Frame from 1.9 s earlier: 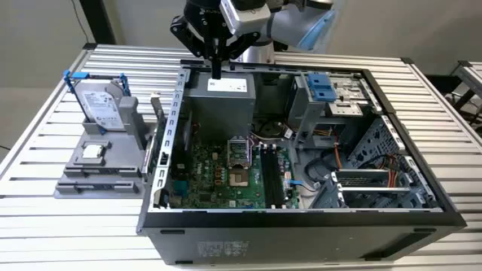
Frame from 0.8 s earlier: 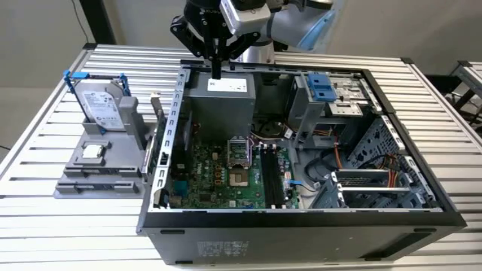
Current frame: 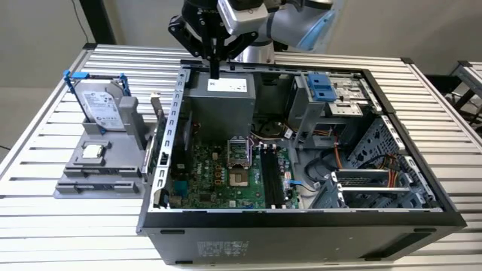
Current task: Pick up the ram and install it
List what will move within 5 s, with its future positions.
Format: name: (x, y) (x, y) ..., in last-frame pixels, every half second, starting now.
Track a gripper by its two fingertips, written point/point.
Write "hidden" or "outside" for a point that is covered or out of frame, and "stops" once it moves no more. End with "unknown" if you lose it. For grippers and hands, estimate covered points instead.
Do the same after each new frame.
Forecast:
gripper: (216, 76)/(216, 76) (212, 76)/(212, 76) (209, 76)/(209, 76) (202, 76)/(202, 76) (197, 76)/(197, 76) (192, 75)/(192, 75) (187, 75)/(187, 75) (182, 75)/(182, 75) (177, 75)/(177, 75) (173, 75)/(173, 75) (168, 75)/(168, 75)

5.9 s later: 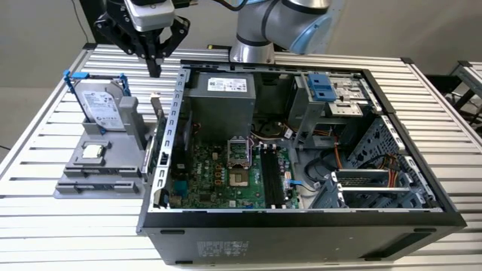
gripper: (157, 74)/(157, 74) (151, 74)/(151, 74) (143, 74)/(143, 74) (134, 73)/(134, 73) (122, 73)/(122, 73) (110, 72)/(110, 72) (99, 72)/(99, 72) (91, 72)/(91, 72) (83, 71)/(83, 71) (78, 71)/(78, 71) (77, 71)/(77, 71)

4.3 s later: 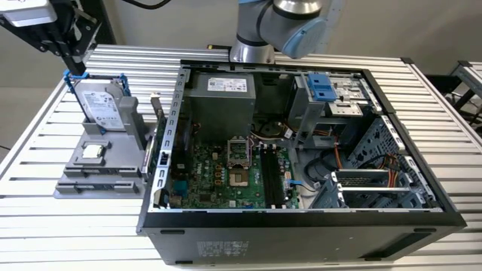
gripper: (80, 71)/(80, 71) (77, 71)/(77, 71) (76, 72)/(76, 72) (72, 78)/(72, 78) (66, 86)/(66, 86) (62, 92)/(62, 92) (60, 94)/(60, 94) (59, 96)/(59, 96) (57, 100)/(57, 100) (54, 105)/(54, 105) (52, 107)/(52, 107)

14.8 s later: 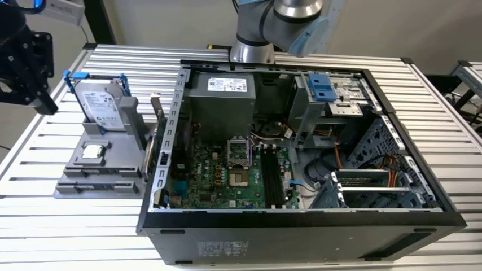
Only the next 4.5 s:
gripper: (49, 110)/(49, 110) (50, 112)/(50, 112) (51, 113)/(51, 113) (51, 113)/(51, 113) (51, 113)/(51, 113) (57, 87)/(35, 130) (57, 87)/(35, 130) (58, 87)/(35, 131) (59, 90)/(37, 133) (61, 93)/(39, 136)

